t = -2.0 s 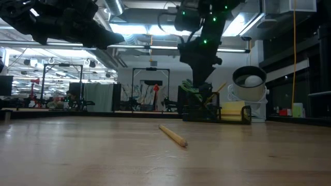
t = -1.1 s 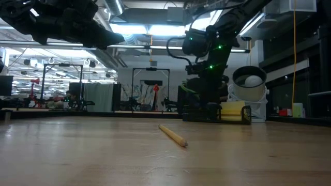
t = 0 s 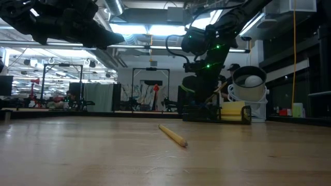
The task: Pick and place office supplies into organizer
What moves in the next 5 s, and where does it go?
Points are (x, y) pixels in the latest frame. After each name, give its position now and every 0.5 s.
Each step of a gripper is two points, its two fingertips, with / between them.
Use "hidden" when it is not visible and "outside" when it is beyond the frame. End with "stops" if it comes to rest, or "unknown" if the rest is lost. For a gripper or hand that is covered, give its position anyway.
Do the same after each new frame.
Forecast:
yellow pencil: (172, 135) (172, 135) (172, 135) (172, 135) (172, 135) (172, 135) (172, 135) (172, 135) (172, 135) (188, 134) (193, 132)
robot's right gripper: (196, 104)/(199, 103) (194, 104)/(200, 102) (178, 88)/(184, 89) (172, 57)/(178, 63) (156, 47)/(157, 47) (172, 80)/(175, 81) (155, 89)/(168, 92) (155, 122)/(171, 121) (161, 137)/(174, 134) (164, 137)/(170, 136) (167, 137)/(169, 136)

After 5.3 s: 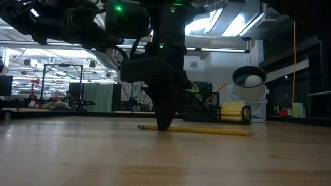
yellow pencil: (193, 130) (191, 117) (190, 98) (200, 55) (206, 28) (208, 44) (203, 55) (209, 67) (207, 80) (202, 92) (201, 93)
robot's right gripper: (167, 137)/(168, 136) (162, 125)/(164, 124) (161, 95)/(162, 95) (180, 51)/(181, 51) (187, 22)/(188, 22) (196, 39)/(197, 39) (193, 40)/(195, 40) (206, 50)/(207, 50) (204, 61)/(205, 62) (199, 76)/(200, 76) (198, 73)/(200, 73)

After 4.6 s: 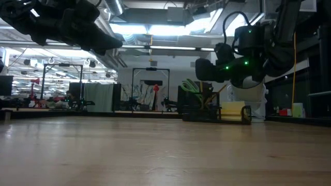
yellow pencil: (202, 92) (201, 93) (200, 95) (200, 97) stops
robot's left gripper: (122, 44)/(122, 44) (122, 44)/(122, 44) (122, 40)/(121, 39) (115, 29)/(115, 29) (101, 28)/(101, 28) (100, 44)/(100, 44) (99, 44)/(99, 44) (93, 46)/(93, 46) (94, 51)/(94, 51) stops
robot's right gripper: (199, 76)/(200, 76) (195, 69)/(199, 70) (189, 44)/(192, 45) (204, 22)/(204, 22) (225, 9)/(225, 9) (226, 13)/(226, 13) (232, 22)/(232, 22) (241, 11)/(241, 11) (259, 14)/(259, 14) (264, 36)/(264, 36) (264, 38)/(263, 39)

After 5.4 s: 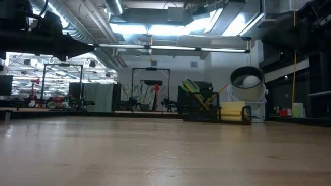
robot's right gripper: (264, 38)/(263, 39) (266, 26)/(265, 28) (264, 36)/(263, 38) (282, 35)/(279, 36) stops

